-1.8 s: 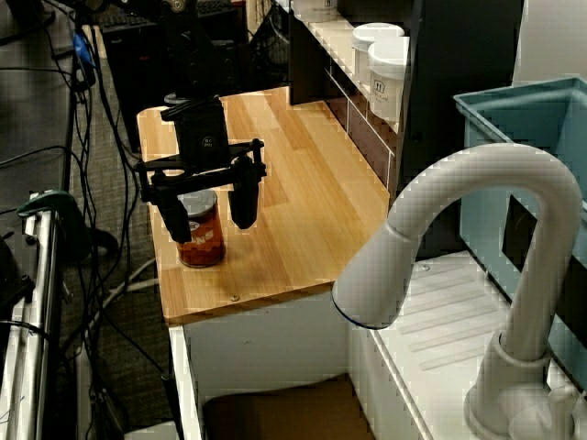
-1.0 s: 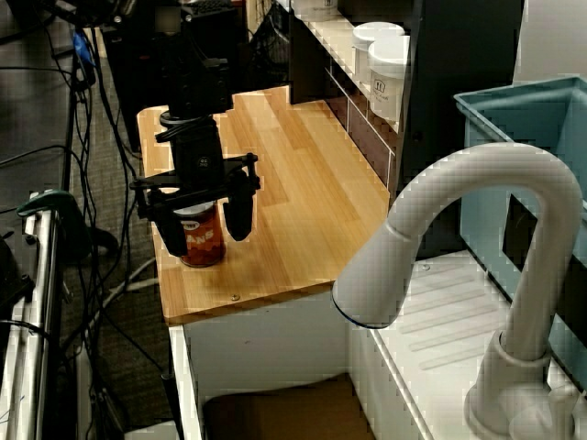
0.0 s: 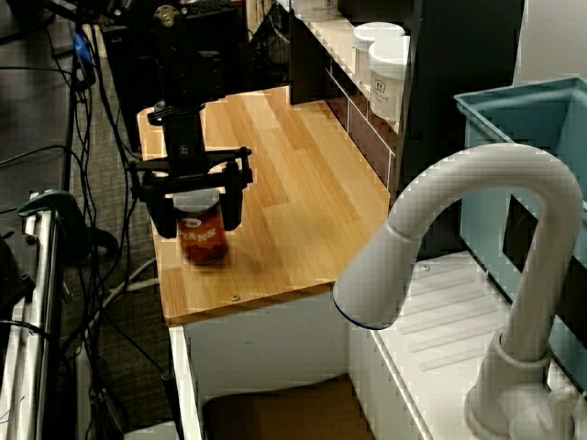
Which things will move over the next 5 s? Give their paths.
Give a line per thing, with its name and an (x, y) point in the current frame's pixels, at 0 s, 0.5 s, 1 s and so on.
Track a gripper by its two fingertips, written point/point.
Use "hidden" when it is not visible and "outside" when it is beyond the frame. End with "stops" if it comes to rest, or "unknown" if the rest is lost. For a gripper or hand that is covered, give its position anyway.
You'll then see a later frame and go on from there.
red can of beans: (200, 225) (212, 204) (218, 182) (216, 163) (216, 149) (219, 144) stops
black robot gripper: (169, 236)/(230, 228) (183, 220)/(241, 213) (190, 184)/(244, 178) (188, 158)/(241, 151) (191, 143)/(240, 135) (198, 126)/(246, 118) (200, 108)/(249, 100) (198, 87)/(241, 78) (194, 99)/(235, 87) (198, 116)/(239, 101) (204, 127)/(244, 111)

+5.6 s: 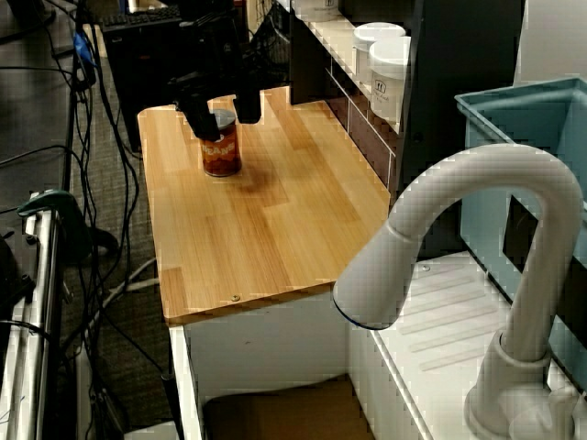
red can of beans: (219, 143) (218, 142) (218, 141) (213, 133) (205, 122) (199, 114) stops
black robot gripper: (210, 139)/(249, 122) (207, 144)/(248, 129) (205, 149)/(247, 136) (197, 143)/(241, 132) (187, 128)/(230, 120) (182, 119)/(223, 111) (189, 113)/(228, 106) (197, 88)/(227, 79) (196, 71)/(220, 59) (195, 79)/(216, 65) (193, 87)/(212, 72)

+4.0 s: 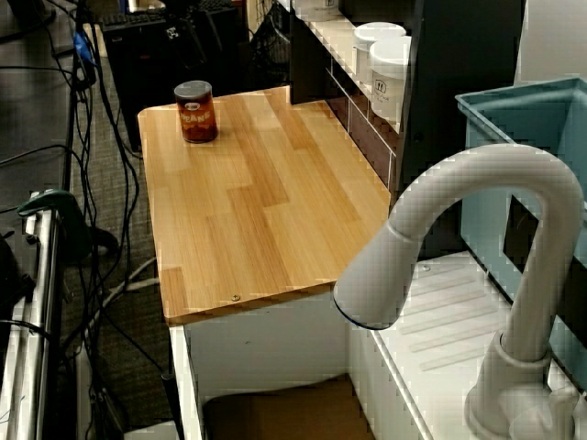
red can of beans: (196, 112) (196, 112) (196, 112) (196, 112) (197, 125) (198, 141) (200, 152) (204, 162) (211, 173) (219, 191) (225, 208)
black robot gripper: (196, 71)/(220, 59) (195, 79)/(216, 65) (193, 87)/(212, 72) (191, 95)/(208, 78) (193, 104)/(209, 87) (196, 114)/(211, 97) (202, 124)/(216, 106) (206, 132)/(218, 117) (214, 143)/(224, 125) (222, 161)/(232, 141) (227, 172)/(239, 154)

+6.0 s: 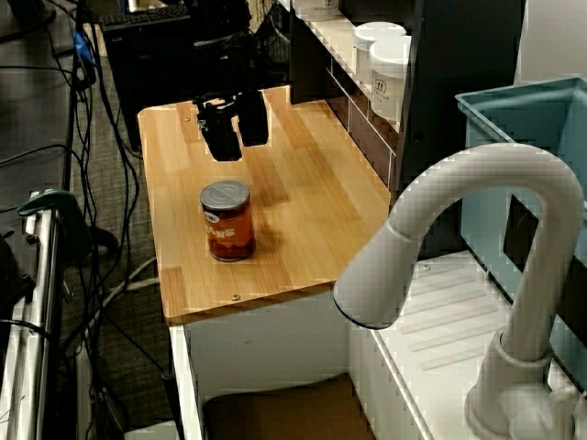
red can of beans: (228, 221) (228, 221) (228, 221) (228, 221) (228, 221) (228, 221) (225, 212) (215, 190) (216, 165) (216, 140) (217, 119)
black robot gripper: (228, 159)/(256, 143) (226, 164)/(261, 148) (225, 170)/(266, 154) (213, 198)/(262, 177) (207, 233)/(257, 210) (212, 257)/(262, 236) (201, 237)/(257, 227) (188, 201)/(244, 197) (190, 166)/(242, 160) (193, 136)/(240, 127) (196, 114)/(240, 105)

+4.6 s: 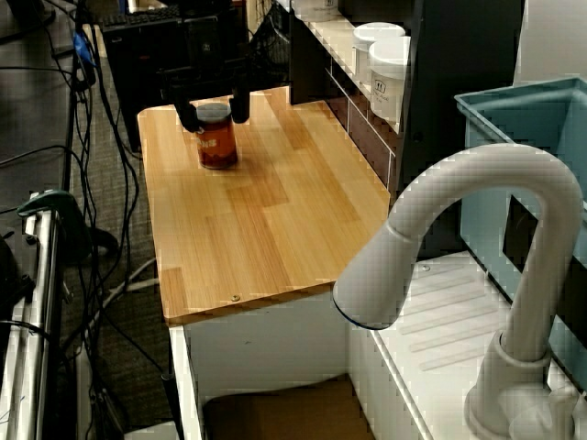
red can of beans: (216, 136) (217, 115) (212, 110) (211, 111) (211, 111) (211, 111) (211, 111) (211, 111) (211, 111) (214, 112) (227, 118)
black robot gripper: (193, 130)/(239, 121) (197, 110)/(240, 101) (193, 96)/(232, 87) (190, 75)/(225, 65) (184, 64)/(212, 53) (176, 59)/(198, 48) (160, 71)/(184, 56) (158, 85)/(181, 68) (164, 101)/(185, 83) (174, 116)/(193, 96) (200, 126)/(217, 105)

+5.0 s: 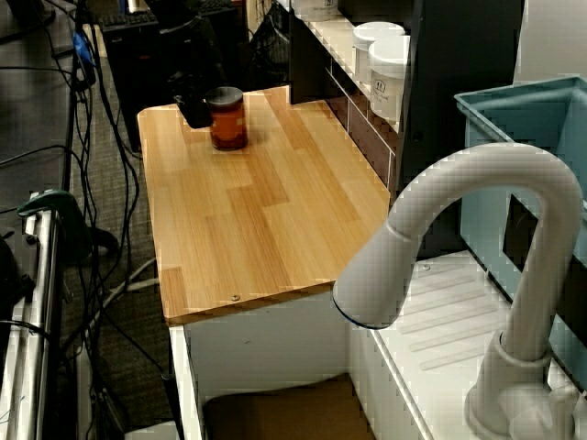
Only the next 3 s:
red can of beans: (227, 118) (251, 124) (263, 131) stops
black robot gripper: (200, 126)/(217, 105) (225, 131)/(242, 111) (234, 128)/(253, 110) (232, 121)/(258, 107) (221, 109)/(259, 101) (226, 119)/(262, 108) (235, 130)/(269, 115)

